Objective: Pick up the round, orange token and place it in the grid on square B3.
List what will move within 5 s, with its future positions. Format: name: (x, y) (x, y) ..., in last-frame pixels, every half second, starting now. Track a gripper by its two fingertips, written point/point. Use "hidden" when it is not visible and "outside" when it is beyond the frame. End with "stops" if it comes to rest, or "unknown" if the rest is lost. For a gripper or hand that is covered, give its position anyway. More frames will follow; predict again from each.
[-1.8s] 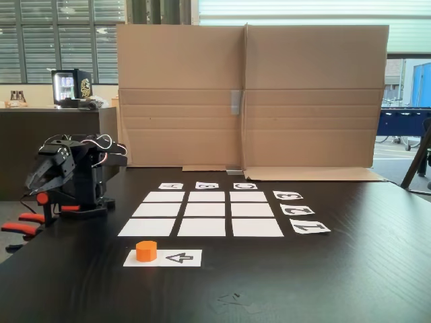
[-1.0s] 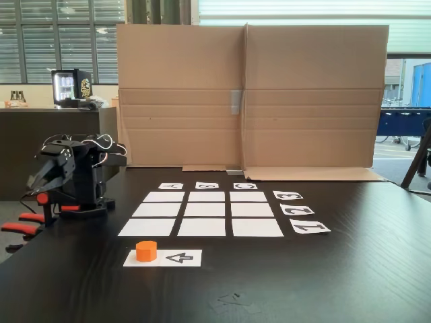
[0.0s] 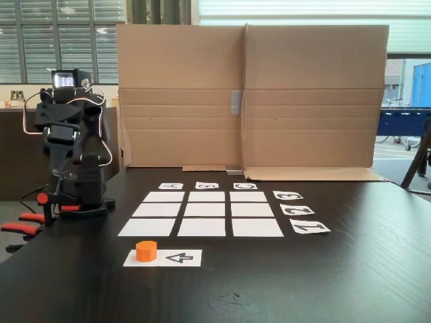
round orange token: (146, 251) (146, 251) (146, 251) (146, 251) (146, 251) (146, 251) (147, 251) (147, 251) (147, 251) (155, 227) (172, 199)
black robot gripper: (57, 192)/(57, 189) (86, 194)/(88, 192) (109, 199)/(135, 188) (121, 211)/(170, 170) (127, 225)/(178, 193) (132, 237)/(186, 212) (138, 245)/(194, 221) (139, 247)/(197, 227) (139, 247)/(158, 254) (147, 223)/(166, 228) (165, 198)/(182, 199)

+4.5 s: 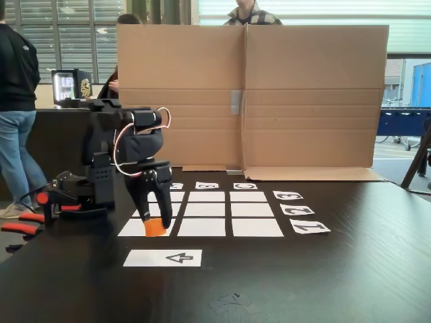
round orange token: (155, 227) (172, 199) (190, 172) (205, 157) (204, 182) (204, 192) stops
black robot gripper: (147, 223)/(166, 228) (165, 198)/(182, 199) (183, 173)/(199, 170) (198, 160)/(212, 154) (196, 183)/(212, 180) (197, 192)/(212, 190) (190, 191)/(225, 171) (183, 182)/(217, 135) (117, 184)/(131, 154) (46, 196)/(49, 193) (37, 204)/(37, 201)

